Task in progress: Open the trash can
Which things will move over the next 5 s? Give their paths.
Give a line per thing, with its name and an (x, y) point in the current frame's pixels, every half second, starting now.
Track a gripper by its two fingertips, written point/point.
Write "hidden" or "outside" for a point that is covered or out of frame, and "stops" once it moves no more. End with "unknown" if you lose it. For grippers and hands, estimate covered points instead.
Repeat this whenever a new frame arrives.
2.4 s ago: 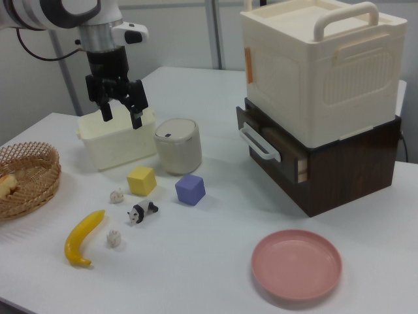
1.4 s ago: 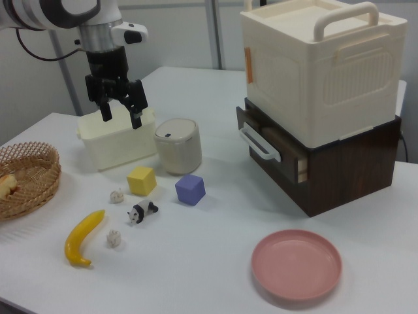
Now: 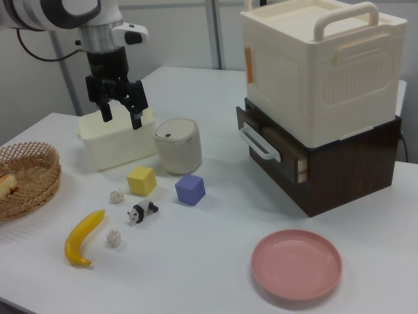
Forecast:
gripper: (137, 128)/(110, 122) (122, 125)/(95, 120) (111, 123)/(82, 120) (114, 122)/(85, 118) (120, 122)/(93, 118) (111, 125)/(104, 124) (108, 124)/(108, 124) (114, 123)/(114, 123) (137, 118)/(137, 118) (163, 119)/(163, 119) (172, 121)/(171, 121)

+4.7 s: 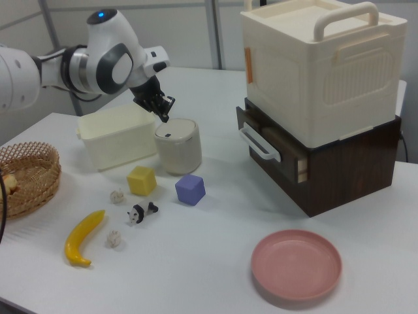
small white trash can: (178, 147) (178, 147) (178, 147) (178, 147) (178, 147) (178, 143) (178, 139) stops
gripper: (167, 120)/(167, 120) (172, 121)/(172, 121) (168, 129)/(168, 129) (168, 131)/(167, 131) (168, 129)/(167, 129) (159, 122)/(159, 122) (138, 125)/(137, 125) (120, 126)/(119, 126) (118, 129)/(117, 129) (119, 130)/(116, 129) (128, 128)/(106, 125)

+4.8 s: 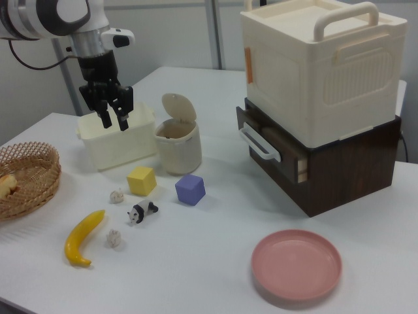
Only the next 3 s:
gripper: (125, 129)/(110, 127) (130, 126)/(103, 122) (130, 126)/(103, 122) (134, 121)/(107, 117) stops

